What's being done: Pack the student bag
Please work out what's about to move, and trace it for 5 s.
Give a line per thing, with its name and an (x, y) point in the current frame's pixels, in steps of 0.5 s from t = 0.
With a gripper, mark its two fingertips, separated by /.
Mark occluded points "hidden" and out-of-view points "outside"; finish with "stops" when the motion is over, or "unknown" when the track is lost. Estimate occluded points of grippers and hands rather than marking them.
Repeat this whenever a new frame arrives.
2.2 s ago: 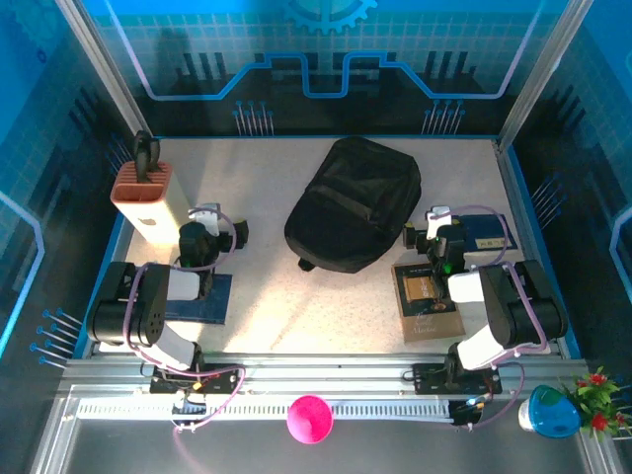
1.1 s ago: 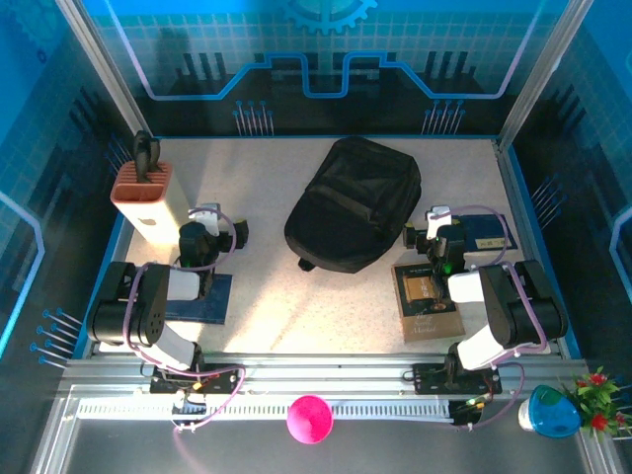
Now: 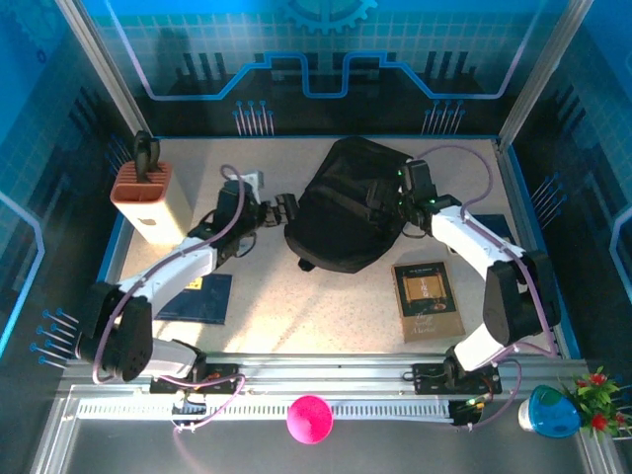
black backpack: (354, 203) (352, 203) (339, 198) (331, 196) stops
robot's left gripper: (262, 205)/(291, 200) (301, 241)/(330, 239) (275, 235)/(306, 231) (317, 218)/(340, 212) (345, 218)/(357, 212) (347, 219)/(355, 215) (355, 214)/(361, 211) (358, 216)/(364, 214) (361, 217)/(361, 217) (361, 210)/(361, 210) (356, 219)/(356, 219)
robot's right gripper: (376, 195)/(408, 204) (374, 219)/(400, 230) (348, 213)/(369, 223) (375, 208)/(394, 219) (376, 211)/(392, 221) (377, 214)/(390, 222) (377, 216)/(388, 223) (377, 216)/(387, 223) (376, 218)/(385, 225) (372, 206)/(381, 212) (373, 209)/(377, 212)

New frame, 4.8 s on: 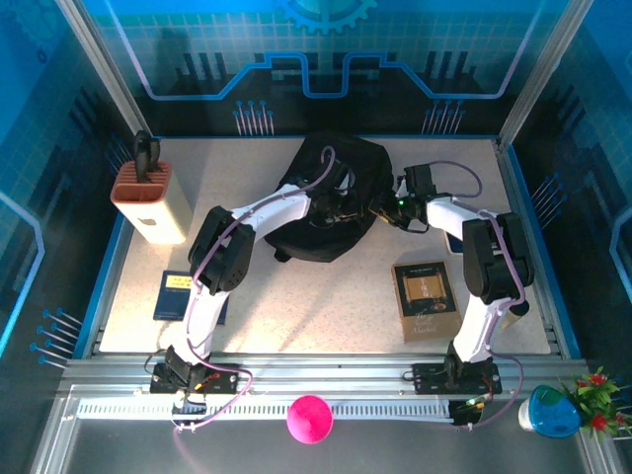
black backpack: (331, 196) (329, 194) (329, 193) (329, 190) (329, 187) (327, 188) (323, 192) (319, 196) stops
robot's left gripper: (359, 216)/(359, 216) (348, 227)/(348, 227) (326, 239)/(327, 239) (309, 235)/(310, 235) (310, 236)/(310, 236) (304, 237)/(304, 237) (285, 233)/(286, 233) (326, 249)/(326, 249) (332, 251)/(332, 251) (324, 251)/(324, 251) (307, 257)/(307, 257)
robot's right gripper: (372, 209)/(379, 214) (373, 207)/(377, 210) (375, 205)/(379, 207) (375, 191)/(379, 194) (350, 216)/(365, 230) (336, 230)/(343, 236) (347, 228)/(351, 231) (364, 217)/(371, 221) (361, 229)/(376, 243) (351, 242)/(358, 249) (357, 241)/(362, 245)

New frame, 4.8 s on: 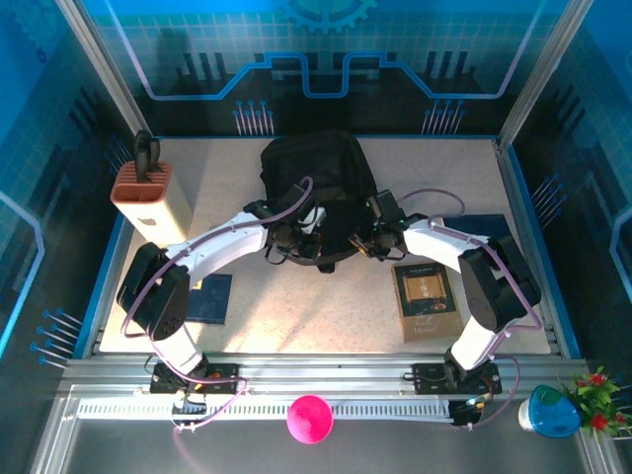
robot's left gripper: (314, 254)/(314, 254) (299, 256)/(300, 256) (293, 256)/(293, 256) (302, 249)/(302, 249) (294, 253)/(294, 253) (298, 251)/(298, 251) (300, 254)/(300, 254) (296, 251)/(297, 251) (295, 245)/(295, 245) (288, 249)/(289, 249) (279, 239)/(279, 239)
robot's right gripper: (355, 241)/(360, 246) (358, 240)/(362, 244) (357, 239)/(360, 242) (360, 233)/(364, 236) (364, 232)/(367, 235) (362, 226)/(374, 236) (336, 237)/(349, 251) (337, 244)/(340, 248) (342, 242)/(344, 243) (348, 240)/(349, 241) (353, 235)/(354, 236)

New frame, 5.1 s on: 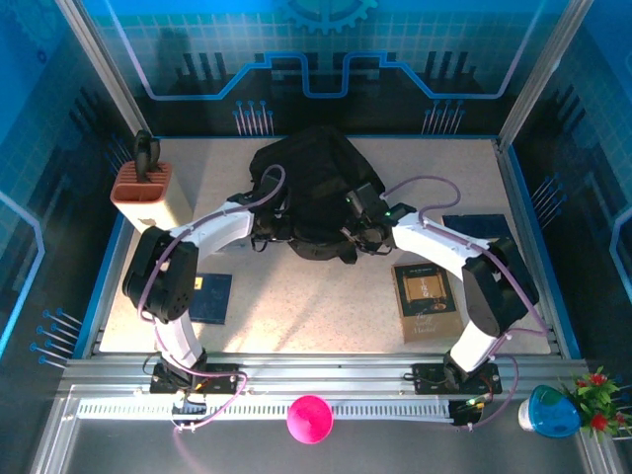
black backpack: (315, 192) (315, 191) (309, 189) (302, 187) stops
brown and black book: (428, 301) (428, 301) (428, 301) (428, 301) (428, 301) (428, 301) (415, 279) (405, 262) stops
robot's left gripper: (278, 235)/(278, 235) (273, 225)/(273, 225) (248, 214)/(266, 211) (250, 204)/(274, 198) (282, 209)/(302, 202) (313, 221)/(336, 216) (316, 219)/(344, 213) (344, 233)/(372, 227) (367, 248)/(392, 242) (369, 257)/(385, 252) (375, 259)/(389, 253)
robot's right gripper: (354, 235)/(355, 235) (355, 233)/(356, 234) (347, 235)/(348, 236) (310, 224)/(329, 235) (357, 205)/(385, 218) (385, 254)/(415, 270) (382, 245)/(405, 265) (390, 212)/(413, 228) (421, 247)/(437, 254) (423, 257)/(436, 262) (421, 257)/(432, 262)

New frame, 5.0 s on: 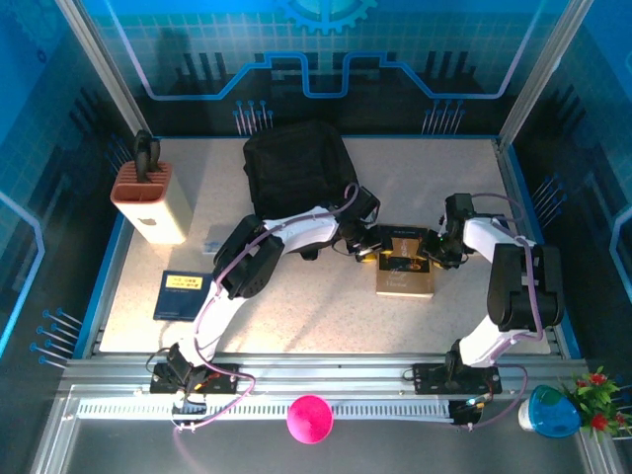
brown and black book: (404, 261) (407, 258) (407, 252) (391, 247) (371, 243) (357, 242) (358, 242) (364, 241) (345, 206) (319, 182) (303, 169)
robot's left gripper: (375, 259)/(389, 253) (380, 255)/(389, 251) (386, 243)/(394, 239) (372, 236)/(379, 232) (347, 236)/(355, 232) (330, 246)/(344, 239) (335, 247)/(346, 242) (347, 246)/(351, 245) (344, 224)/(348, 223) (304, 187)/(306, 184) (296, 183)/(297, 180)
robot's right gripper: (421, 257)/(432, 262) (422, 255)/(431, 260) (419, 252)/(425, 256) (402, 247)/(407, 251) (380, 242)/(385, 245) (376, 242)/(381, 244) (375, 241)/(380, 243) (377, 240)/(382, 243) (384, 215)/(398, 230) (358, 198)/(367, 223) (324, 184)/(331, 211)

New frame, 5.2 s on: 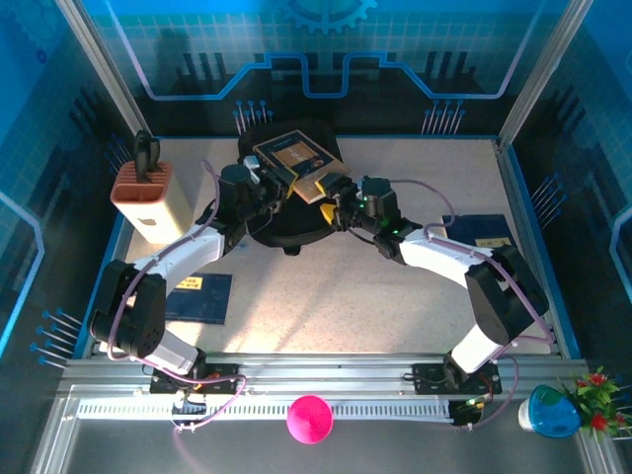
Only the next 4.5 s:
black backpack: (292, 183) (292, 183) (292, 183) (292, 183) (294, 185) (299, 194) stops
brown and black book: (300, 165) (297, 168) (313, 176) (366, 175) (391, 184) (397, 190) (404, 195) (405, 197) (397, 199) (368, 206)
robot's left gripper: (295, 178)/(296, 174) (292, 178)/(293, 174) (287, 193)/(295, 178) (291, 208)/(311, 199) (312, 241)/(332, 234) (330, 227)/(348, 229) (336, 229)/(345, 231) (341, 229)/(342, 229) (331, 187)/(332, 187) (332, 186)/(339, 187)
robot's right gripper: (319, 183)/(323, 205) (316, 182)/(316, 193) (330, 187)/(330, 191) (382, 185)/(384, 188) (404, 194)/(406, 197) (410, 200)/(412, 203) (416, 203)/(418, 205) (420, 206)/(422, 209) (411, 209)/(413, 211) (384, 217)/(386, 220)

